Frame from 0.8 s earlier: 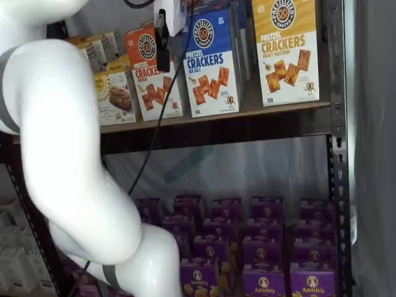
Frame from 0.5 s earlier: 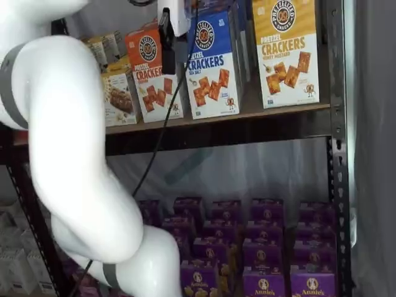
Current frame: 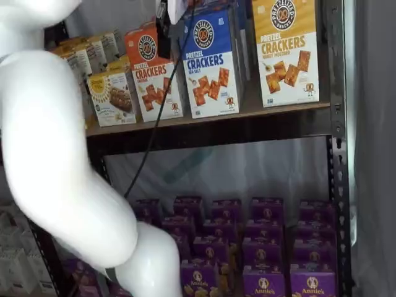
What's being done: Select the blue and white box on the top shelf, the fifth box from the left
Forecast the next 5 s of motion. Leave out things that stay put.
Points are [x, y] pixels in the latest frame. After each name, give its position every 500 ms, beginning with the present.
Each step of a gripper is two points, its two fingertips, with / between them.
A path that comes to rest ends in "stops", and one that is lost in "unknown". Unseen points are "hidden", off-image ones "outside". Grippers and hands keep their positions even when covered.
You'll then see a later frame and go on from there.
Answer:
blue and white pretzel crackers box: [212, 63] [212, 63] [212, 63] [212, 63] [212, 63] [212, 63] [211, 64] [210, 65] [206, 65] [201, 66] [192, 75]
black two-finger gripper: [164, 58]/[178, 45] [155, 39]/[171, 27] [169, 33]/[183, 22] [179, 31]/[191, 21] [186, 33]/[198, 22] [190, 39]/[200, 28] [191, 41]/[199, 32] [192, 42]/[198, 35] [190, 41]/[196, 35] [187, 39]/[193, 33] [176, 47]/[183, 41]

